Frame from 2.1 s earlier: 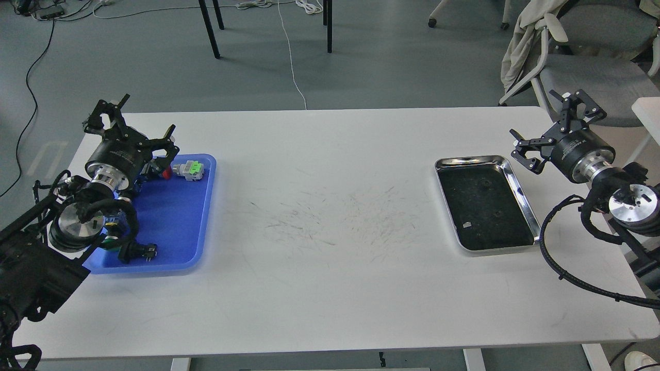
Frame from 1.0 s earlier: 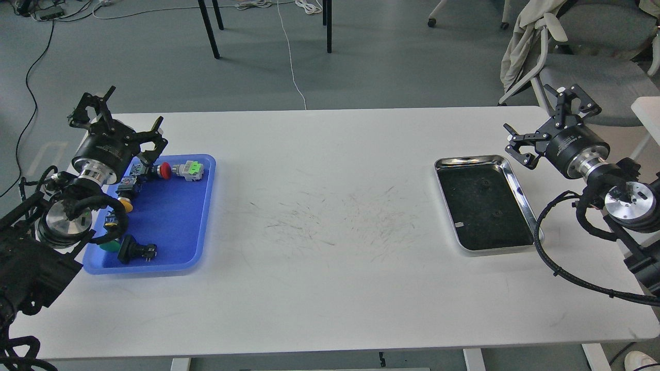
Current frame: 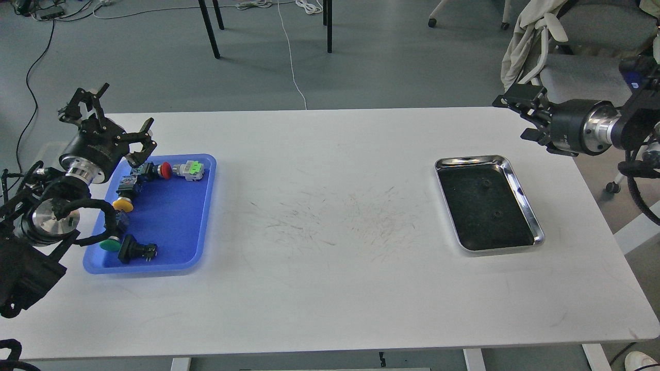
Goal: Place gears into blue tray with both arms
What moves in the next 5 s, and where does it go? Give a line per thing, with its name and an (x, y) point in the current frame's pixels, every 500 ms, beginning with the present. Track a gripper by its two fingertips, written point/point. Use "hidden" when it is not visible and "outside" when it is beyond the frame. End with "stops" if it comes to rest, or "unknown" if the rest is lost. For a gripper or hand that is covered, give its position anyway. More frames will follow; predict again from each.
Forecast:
small black gear: (485, 184) (485, 184) (485, 184) (485, 184) (485, 184) (484, 185) (483, 187) (482, 186) (471, 176) (423, 158) (347, 142)
robot's left gripper: (109, 85)/(151, 116) (105, 85)/(147, 115) (97, 85)/(140, 116) (98, 88)/(140, 119) (97, 88)/(140, 119) (98, 89)/(140, 119) (97, 92)/(139, 121) (98, 95)/(140, 124) (96, 96)/(139, 126) (93, 95)/(135, 125) (71, 90)/(116, 121)
robot's right gripper: (500, 102)/(524, 134) (480, 139)/(522, 137) (465, 173)/(504, 170) (477, 183)/(514, 181) (483, 184)/(514, 183) (478, 183)/(502, 181) (485, 188)/(505, 187) (489, 187)/(500, 187) (485, 183)/(492, 183) (440, 133)/(446, 132) (346, 137)/(353, 137)

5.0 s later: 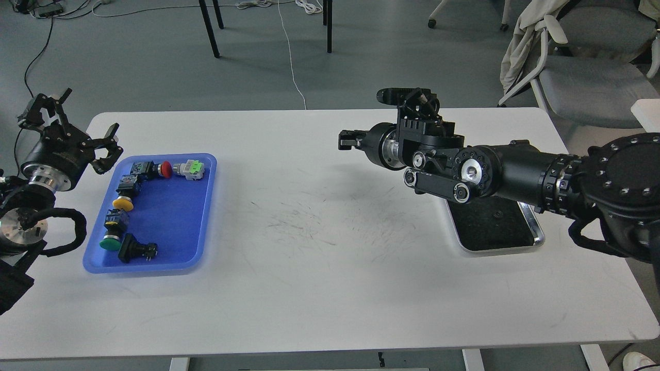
small black gear: (344, 141) (337, 174) (329, 205) (329, 217) stops
robot's left gripper: (71, 90)/(116, 121) (70, 90)/(115, 121) (64, 89)/(110, 119) (58, 89)/(105, 120) (52, 74)/(98, 109) (113, 45)/(142, 94) (271, 145)/(254, 160) (353, 221)/(324, 198) (357, 229)/(327, 208) (353, 226)/(326, 211) (349, 222)/(331, 213)
robot's right gripper: (348, 137)/(354, 136) (332, 175)/(338, 176) (324, 204)/(334, 204) (317, 209)/(344, 210) (284, 125)/(309, 147) (521, 52)/(500, 94) (604, 97)/(560, 130) (598, 105)/(556, 137) (596, 106)/(554, 138) (591, 107)/(549, 139) (590, 105)/(548, 136)

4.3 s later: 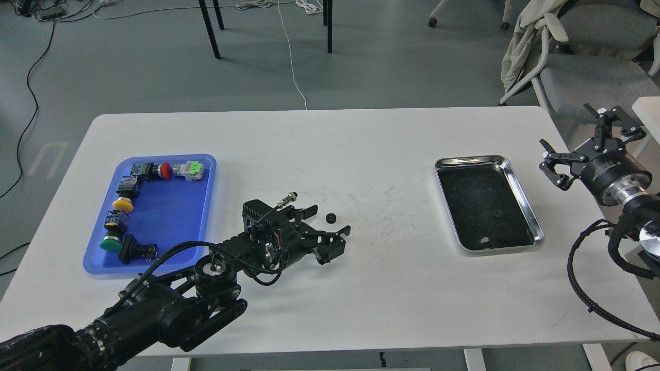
small black gear: (331, 218) (331, 218) (331, 218) (300, 201) (220, 157) (181, 189) (166, 201) hidden hidden (166, 201) (166, 201)
robot's left gripper: (353, 227)/(324, 209) (353, 224)/(330, 211) (339, 220)/(331, 216) (332, 212)/(329, 210) (235, 151)/(232, 149) (173, 181)/(169, 180) (175, 199)/(163, 196) (195, 178)/(158, 169) (181, 29)/(169, 63) (193, 59)/(211, 100) (190, 72)/(209, 112)
robot's right gripper: (591, 107)/(549, 139) (591, 105)/(549, 137) (590, 105)/(547, 136) (590, 107)/(548, 138) (588, 104)/(546, 136) (586, 107)/(545, 138) (575, 113)/(535, 144) (573, 112)/(534, 144) (572, 83)/(528, 118) (558, 64)/(516, 103) (494, 88)/(493, 132)

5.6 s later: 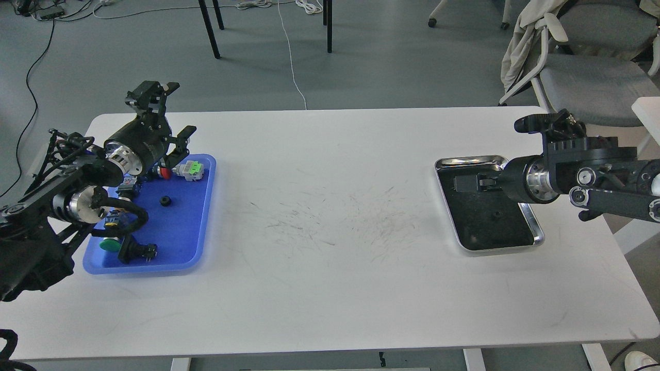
small black gear: (497, 214) hidden hidden hidden (494, 215) (493, 215) (482, 199) (426, 139) (328, 147) (302, 184) (306, 208)
robot's left gripper: (178, 82)/(195, 122) (173, 85)/(191, 124) (174, 86)/(191, 125) (172, 88)/(190, 127) (172, 88)/(190, 127) (171, 88)/(189, 127) (171, 88)/(188, 127) (170, 88)/(187, 127) (161, 84)/(179, 124) (150, 83)/(169, 122) (152, 81)/(170, 121)
robot's right gripper: (457, 185)/(495, 184) (480, 201)/(518, 200) (481, 210)/(517, 209) (482, 213)/(512, 212) (486, 215)/(505, 214) (494, 215)/(498, 214) (488, 200)/(489, 200) (406, 122)/(407, 123) (313, 144)/(314, 144) (297, 177)/(298, 178) (306, 208)/(313, 210)

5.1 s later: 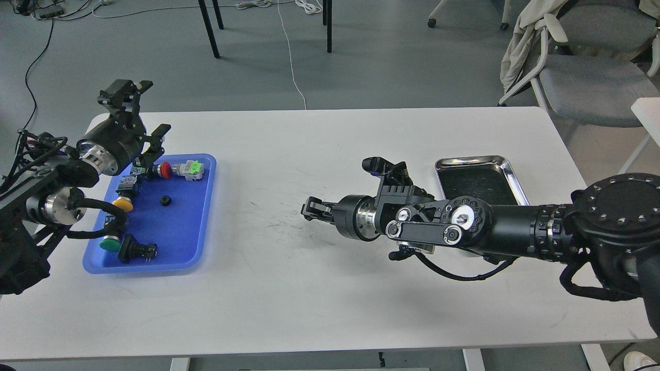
small black gear: (307, 212) (303, 228) (303, 228) (303, 228) (303, 228) hidden (303, 228) (305, 228) (281, 192) (181, 178) (157, 220)
robot's left gripper: (150, 81)/(169, 120) (151, 80)/(170, 120) (145, 78)/(163, 118) (179, 69)/(181, 109) (300, 177)/(271, 171) (337, 223)/(309, 197) (325, 232)/(302, 213) (309, 228)/(307, 226) (287, 191)/(285, 189) (177, 185)/(174, 183) (161, 218)/(155, 216)
robot's right gripper: (305, 209)/(315, 214) (304, 205)/(326, 215) (316, 86)/(335, 118) (462, 37)/(445, 80) (545, 86)/(509, 123) (552, 98)/(516, 132) stops

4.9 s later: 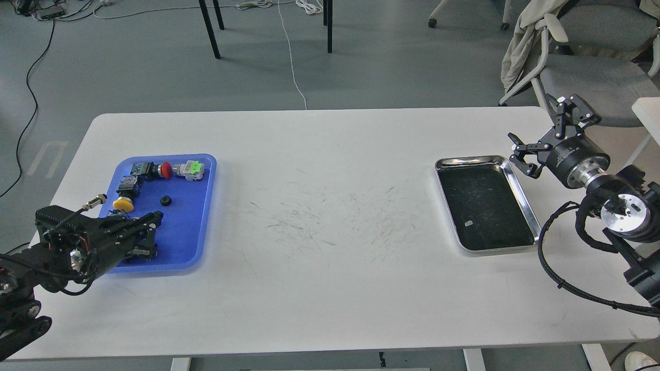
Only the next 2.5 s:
small black gear: (158, 218) (153, 227) stops
robot's left gripper: (162, 217)/(158, 216) (171, 223)/(137, 211) (180, 134)/(142, 129) (149, 18)/(146, 59) (146, 43)/(172, 83) (144, 47)/(179, 83)
robot's right gripper: (551, 97)/(516, 132) (551, 98)/(516, 133) (551, 94)/(515, 129) (558, 41)/(517, 81) (553, 61)/(514, 99) (543, 68)/(505, 105)

